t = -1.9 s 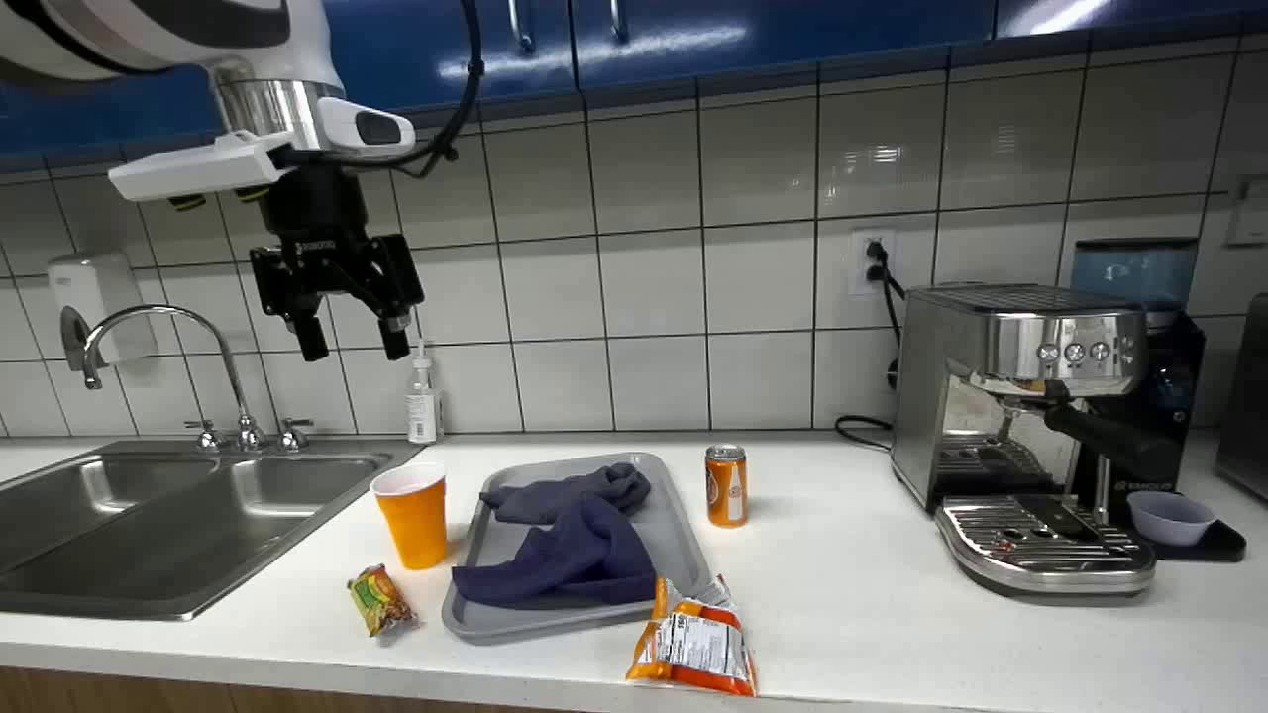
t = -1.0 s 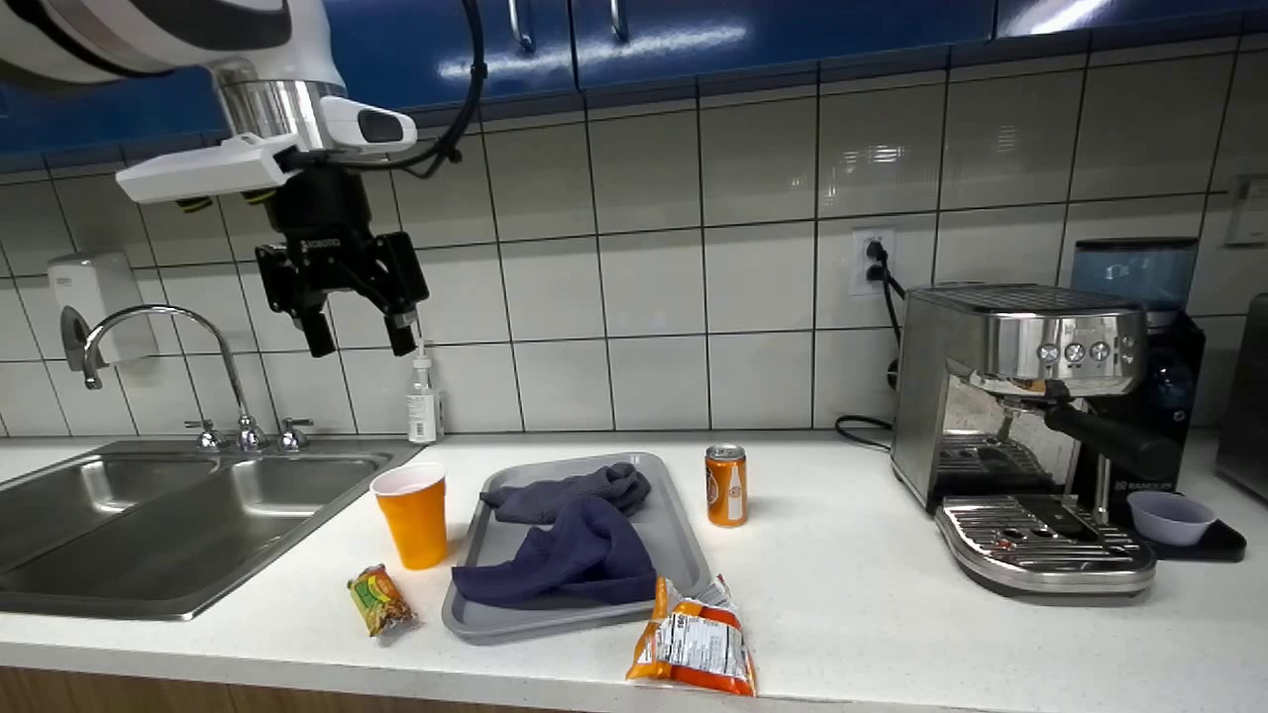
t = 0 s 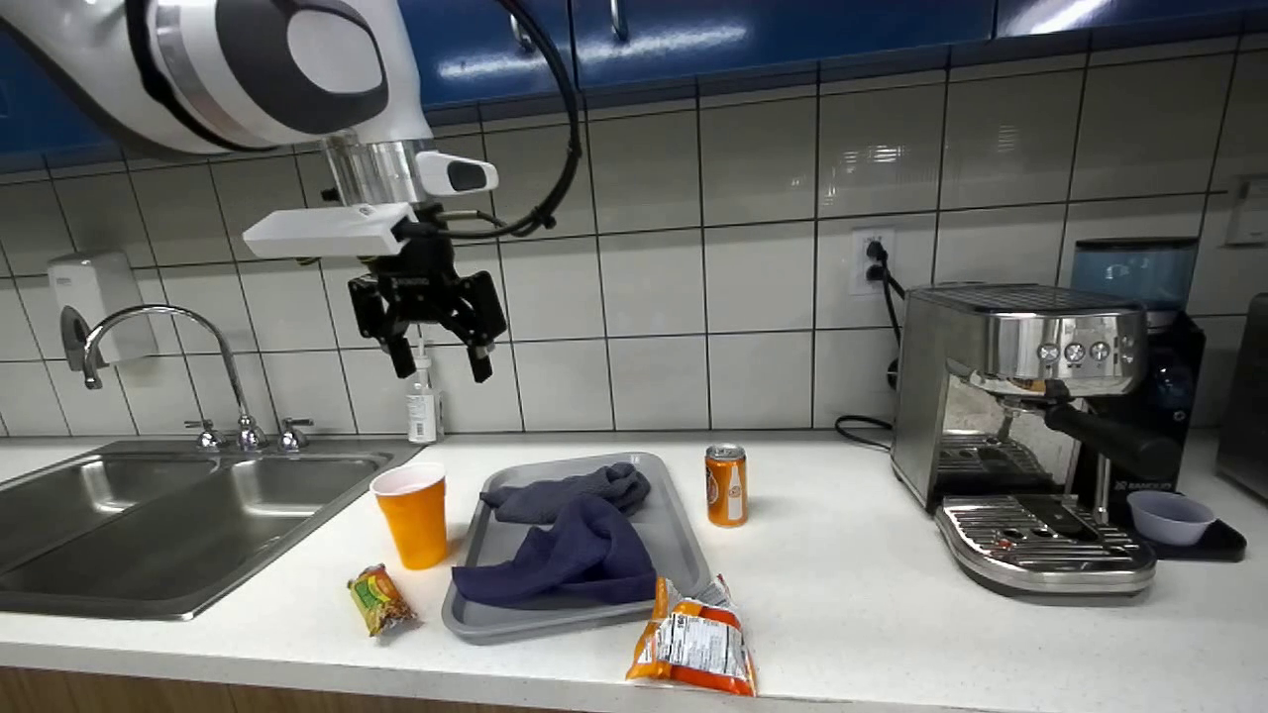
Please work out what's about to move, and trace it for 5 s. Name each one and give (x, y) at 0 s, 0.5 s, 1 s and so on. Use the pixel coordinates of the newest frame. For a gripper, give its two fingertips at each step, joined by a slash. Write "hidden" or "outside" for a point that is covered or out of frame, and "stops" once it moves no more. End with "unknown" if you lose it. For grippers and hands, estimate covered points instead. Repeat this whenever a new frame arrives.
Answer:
gripper: (483, 377)/(410, 376) (524, 401)/(451, 401) (550, 429)/(481, 428) (574, 458)/(506, 458) (596, 485)/(526, 490) (603, 509)/(532, 515) (611, 521)/(542, 527) (620, 525)/(552, 532) (624, 532)/(558, 539) (611, 544)/(577, 547) (598, 544)/(592, 545)

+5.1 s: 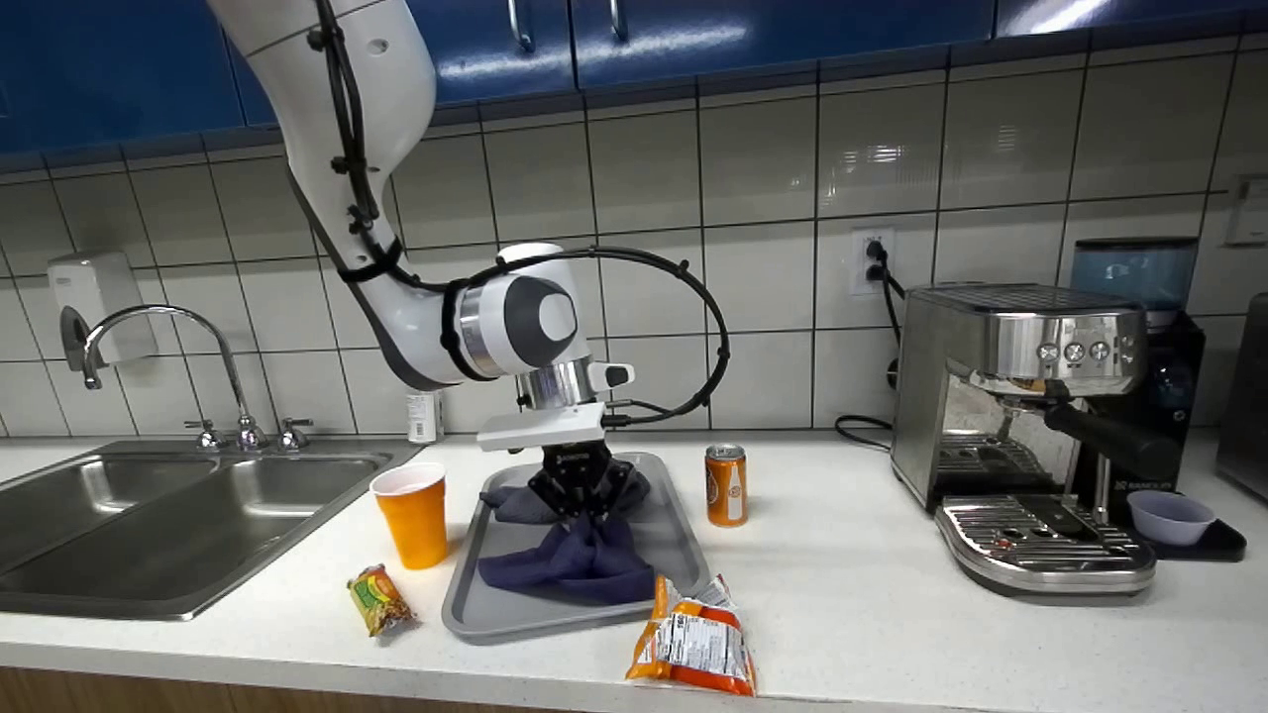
navy blue cloth: (575, 557) (586, 537) (611, 505) (644, 490) (684, 485) (732, 487) (789, 483) (824, 502) (844, 520) (856, 537) (866, 573)
gripper: (598, 543)/(592, 544) (601, 508)/(596, 509) (621, 473)/(615, 474) (654, 455)/(648, 455) (693, 452)/(687, 452) (742, 454)/(735, 454) (797, 446)/(791, 445) (834, 462)/(827, 462) (852, 487)/(845, 486) (865, 507)/(858, 506) (872, 518)/(849, 515)

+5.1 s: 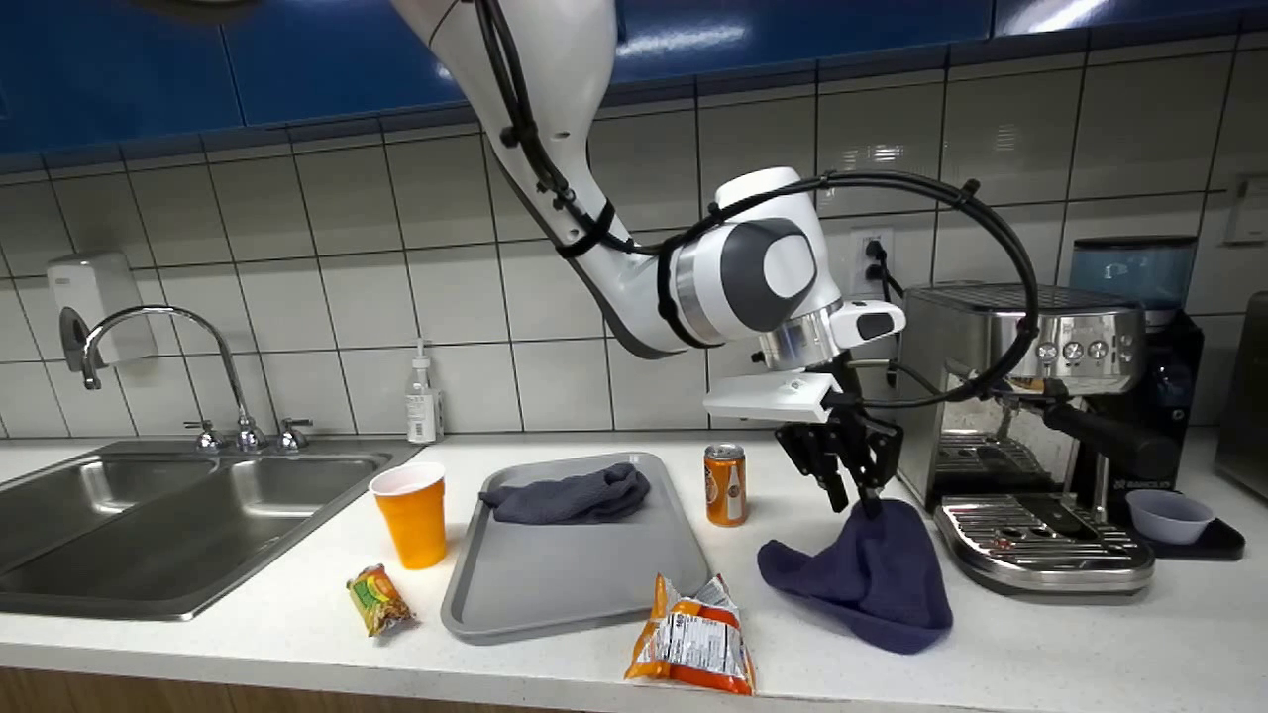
gripper: (876, 517)/(846, 512) (891, 495)/(820, 487) (849, 479)/(779, 472) (785, 476)/(720, 467) (719, 477)/(660, 467) (665, 475)/(611, 465) (627, 476)/(576, 464) (615, 489)/(568, 472) (621, 502)/(577, 484) stops

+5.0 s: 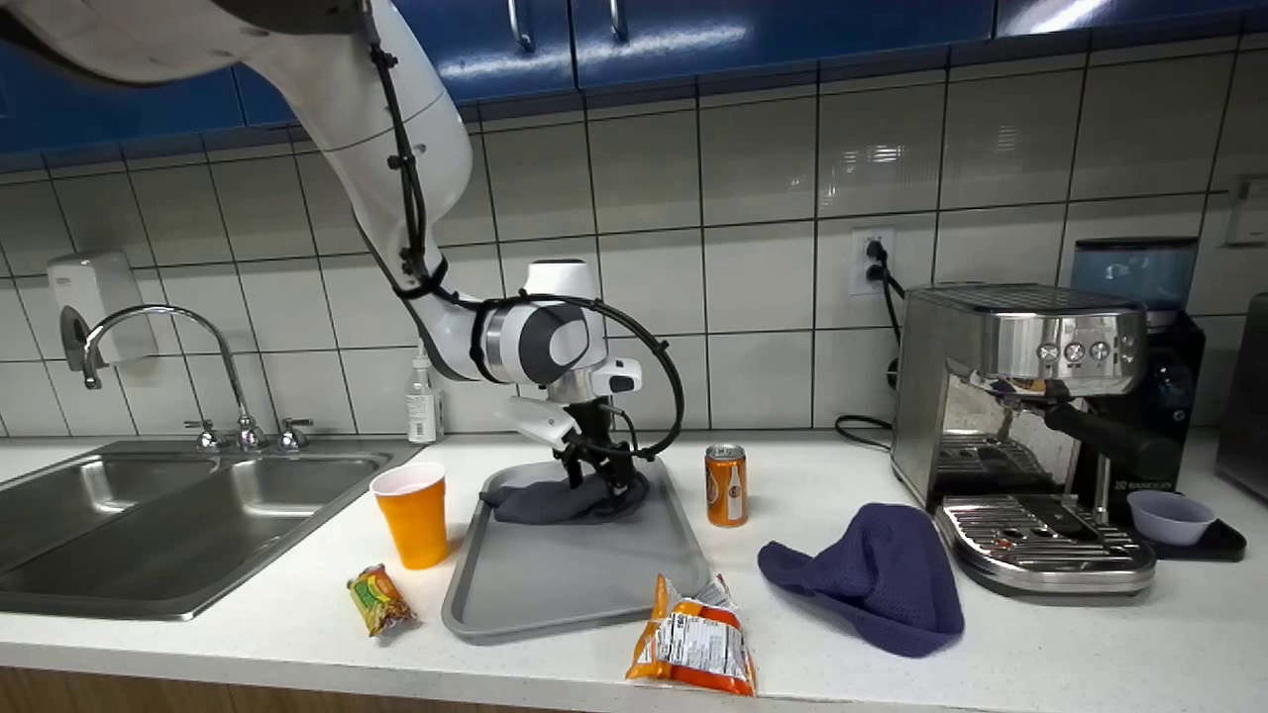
dark grey cloth: (569, 495) (571, 493) (574, 492) (589, 481) (606, 458) (618, 439) (634, 421) (656, 401) (699, 388) (753, 386) (790, 394)
gripper: (618, 505)/(577, 489) (608, 502)/(590, 495) (601, 491)/(598, 489) (606, 465)/(603, 464) (612, 432)/(609, 431) (618, 408)/(615, 407) (629, 382)/(626, 382) (649, 359)/(646, 358) (691, 345)/(688, 344) (743, 340)/(739, 339) (776, 345)/(772, 345)

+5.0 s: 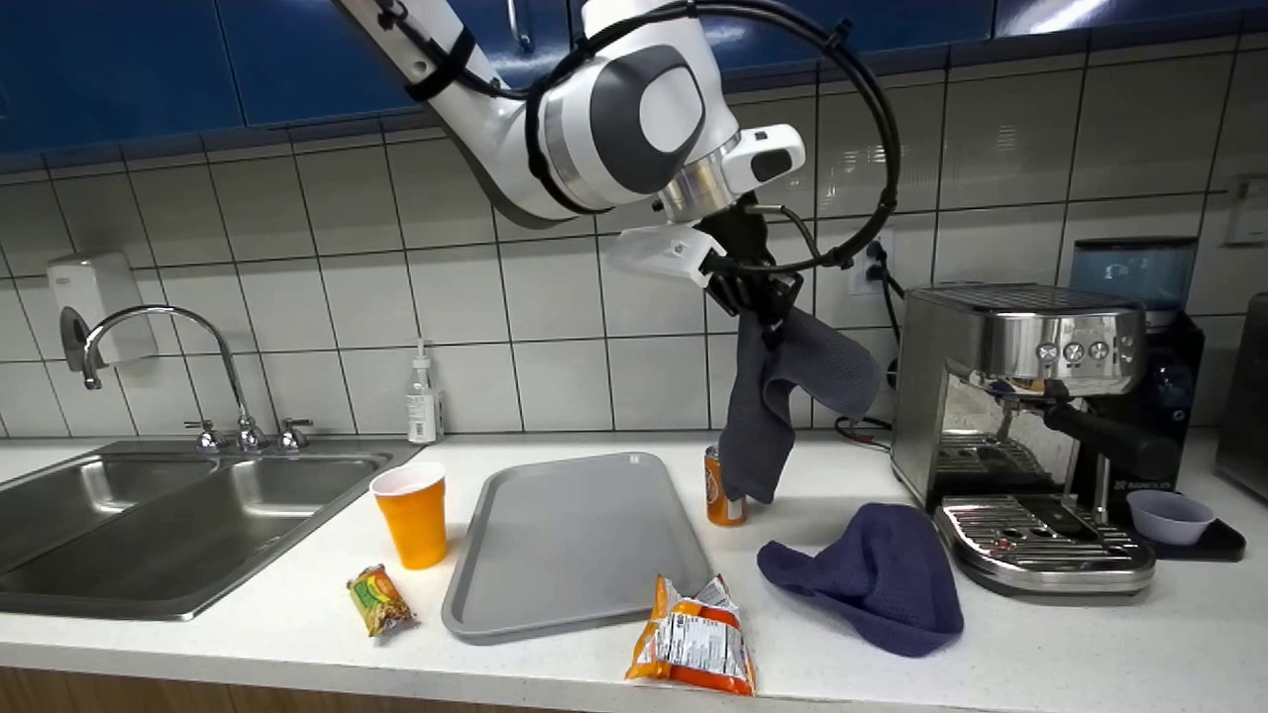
dark grey cloth: (790, 394) (813, 416) (830, 440) (842, 463) (850, 481) (854, 500) (854, 515) stops
gripper: (776, 345)/(772, 345) (801, 367)/(797, 366) (820, 390)/(816, 389) (835, 418)/(831, 417) (840, 444)/(836, 443) (855, 454)/(833, 448) (869, 445)/(811, 429) (836, 431)/(776, 416) (799, 421)/(742, 408) (768, 427)/(714, 415) (754, 446)/(701, 434)

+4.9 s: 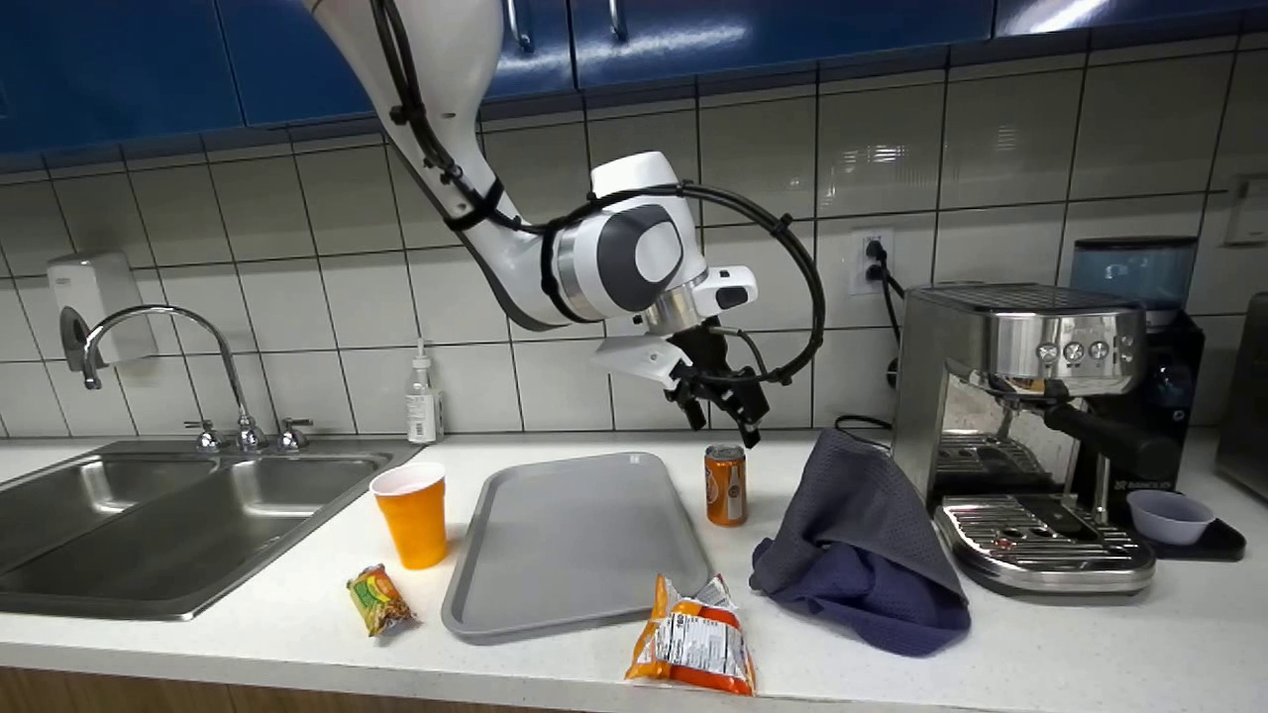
orange soda can: (725, 485) (725, 485) (725, 485) (725, 485) (725, 485) (727, 485) (731, 485) (735, 485) (725, 471) (684, 466) (644, 469)
gripper: (754, 443)/(701, 431) (745, 464)/(694, 449) (750, 471)/(701, 456) (747, 477)/(698, 460) (746, 484)/(697, 467) (751, 486)/(705, 470) (748, 487)/(716, 477) (751, 486)/(719, 475) (741, 472)/(709, 461) (703, 466)/(671, 455) (653, 470)/(622, 459)

